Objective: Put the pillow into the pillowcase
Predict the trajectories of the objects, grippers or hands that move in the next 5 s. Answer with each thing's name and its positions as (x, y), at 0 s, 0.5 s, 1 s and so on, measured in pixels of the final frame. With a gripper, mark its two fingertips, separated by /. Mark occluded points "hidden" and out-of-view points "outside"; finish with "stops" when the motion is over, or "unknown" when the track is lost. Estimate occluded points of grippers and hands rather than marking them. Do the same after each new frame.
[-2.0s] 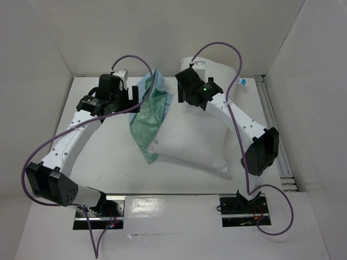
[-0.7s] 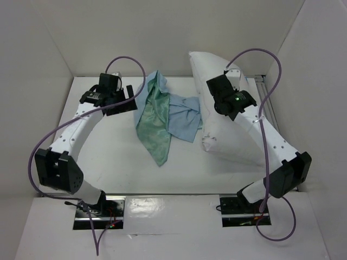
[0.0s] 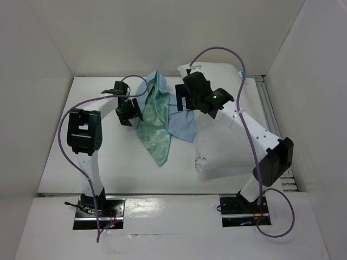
white pillow: (228, 116) (228, 116) (228, 116) (228, 116) (228, 116) (225, 116) (225, 116) (230, 119) (231, 126) (232, 130) (235, 128)
blue and green pillowcase: (164, 114) (160, 113) (157, 111) (148, 89) (146, 61) (132, 109) (132, 110) (133, 110) stops
robot's left gripper: (132, 126)/(143, 120) (127, 104)/(127, 104) (128, 104)/(128, 104) (113, 81)/(113, 81) (83, 67)/(83, 67) (82, 120)/(90, 108) (126, 119)/(139, 115) (129, 121)/(142, 118) (133, 129)/(146, 128) (141, 128)/(141, 128) (139, 112)/(139, 112)
robot's right gripper: (181, 104)/(200, 102) (159, 94)/(177, 92) (164, 93)/(171, 93) (172, 58)/(172, 58) (195, 44)/(195, 44) (164, 158)/(170, 152) (197, 118)/(216, 120) (236, 122)/(236, 122) (221, 120)/(239, 121) (195, 96)/(214, 96) (209, 94)/(209, 94)

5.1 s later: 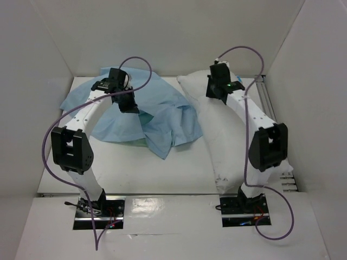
white pillow: (236, 128) (223, 131) (226, 133) (226, 133) (226, 133) (226, 133) (226, 133) (226, 133) (226, 133) (227, 131) (228, 129)
blue and green pillowcase: (136, 109) (131, 109) (130, 109) (130, 111) (131, 122) stops
robot's left gripper: (138, 112)/(138, 112) (135, 111)/(135, 111) (133, 110)/(133, 110) (132, 110)/(132, 110) (132, 113)/(132, 113) (140, 122)/(145, 121) (145, 133)/(154, 135) (146, 141)/(158, 144) (149, 141)/(149, 141) (149, 130)/(149, 130) (146, 125)/(146, 125)
robot's right gripper: (210, 93)/(210, 93) (170, 110)/(187, 104) (154, 148)/(165, 139) (155, 150)/(155, 150) (147, 174)/(159, 160) (182, 105)/(201, 103) (194, 105)/(212, 105) (195, 108)/(214, 108) (196, 108)/(214, 108) (192, 101)/(210, 101) (203, 99)/(203, 99)

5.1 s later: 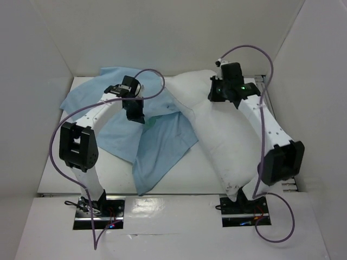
white pillow: (228, 129) (207, 140) (192, 155) (195, 156) (201, 146) (201, 144) (200, 145) (202, 135) (201, 132) (196, 133) (200, 133)
blue and green pillowcase: (133, 120) (131, 116) (130, 111) (132, 110) (129, 109) stops
robot's left gripper: (144, 123)/(144, 123) (140, 107)/(140, 107) (132, 105)/(132, 105) (126, 104)/(126, 104) (123, 108)/(123, 108) (128, 110)/(128, 110) (133, 109)/(133, 109) (130, 105)/(130, 105) stops
robot's right gripper: (208, 97)/(208, 97) (198, 124)/(198, 124) (179, 165)/(179, 165) (179, 152)/(179, 152) (192, 135)/(192, 135) (180, 126)/(197, 122) (174, 119)/(186, 116) (190, 102)/(190, 102) (175, 113)/(191, 109) (222, 138)/(232, 147) (247, 110)/(247, 110)

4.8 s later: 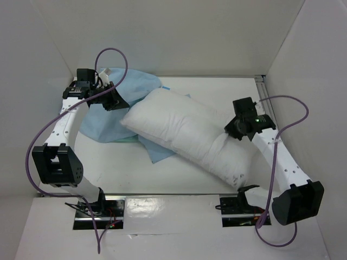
white pillow: (194, 134) (207, 133) (213, 132) (215, 134) (219, 139) (227, 139) (230, 139) (230, 139) (231, 142) (225, 146) (219, 134)
blue and green pillowcase: (129, 110) (128, 110) (128, 110) (126, 110) (129, 113) (131, 114) (132, 114) (133, 114) (136, 113) (134, 112) (132, 112)
robot's left gripper: (129, 106)/(129, 106) (130, 106)/(130, 106) (130, 106)/(130, 106) (130, 110)/(136, 108) (138, 115)/(153, 116) (142, 120)/(156, 121) (154, 129)/(160, 129) (163, 121)/(163, 121) (145, 87)/(145, 87) (148, 96)/(148, 96) (143, 105)/(143, 105)
robot's right gripper: (228, 132)/(228, 132) (247, 125)/(252, 129) (192, 92)/(212, 96) (177, 110)/(177, 110) (183, 116)/(183, 116) (188, 115)/(188, 115) (195, 114)/(195, 114) (195, 114)/(195, 114) (197, 118)/(197, 118) (184, 130)/(184, 130) (183, 107)/(183, 107)

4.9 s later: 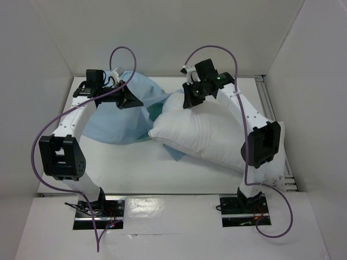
white pillow: (220, 135) (216, 129) (214, 126) (213, 127) (212, 128) (212, 131) (212, 132) (207, 136) (203, 135) (201, 135) (200, 136)
blue and green pillowcase: (132, 112) (133, 113) (132, 113) (132, 114) (132, 115) (129, 115) (128, 115) (126, 117) (124, 117) stops
robot's left gripper: (143, 104)/(143, 104) (143, 108)/(143, 108) (143, 106)/(143, 106) (145, 101)/(145, 101) (146, 101)/(153, 96) (147, 103)/(159, 99) (157, 102)/(157, 102) (164, 87)/(164, 87) (159, 91)/(159, 91) (139, 85)/(145, 79) (117, 112)/(127, 105)
robot's right gripper: (184, 108)/(184, 108) (181, 96)/(181, 96) (180, 98)/(180, 98) (180, 99)/(180, 99) (175, 105)/(175, 105) (173, 106)/(173, 106) (173, 107)/(173, 107) (167, 110)/(167, 110) (164, 104)/(164, 104) (154, 105)/(170, 101) (144, 128)/(160, 117)

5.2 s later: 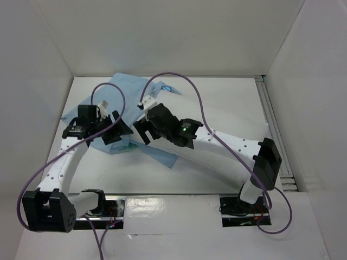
white pillow: (200, 136) (200, 136) (198, 133) (195, 125) (199, 127) (200, 127) (200, 126) (200, 122) (200, 129) stops
robot's left gripper: (121, 138)/(132, 131) (129, 138)/(132, 136) (133, 126)/(133, 126) (136, 117)/(136, 117) (133, 123)/(133, 123) (131, 136)/(142, 132) (136, 132)/(136, 132) (141, 109)/(141, 109) (143, 138)/(143, 138) (143, 103)/(143, 103) (140, 93)/(152, 90)
robot's right gripper: (142, 134)/(158, 122) (144, 141)/(158, 128) (155, 119)/(155, 119) (154, 112)/(154, 112) (159, 122)/(159, 122) (158, 122)/(158, 122) (159, 121)/(159, 121) (162, 102)/(162, 102) (157, 126)/(157, 126) (158, 120)/(172, 115) (178, 99)/(194, 99)

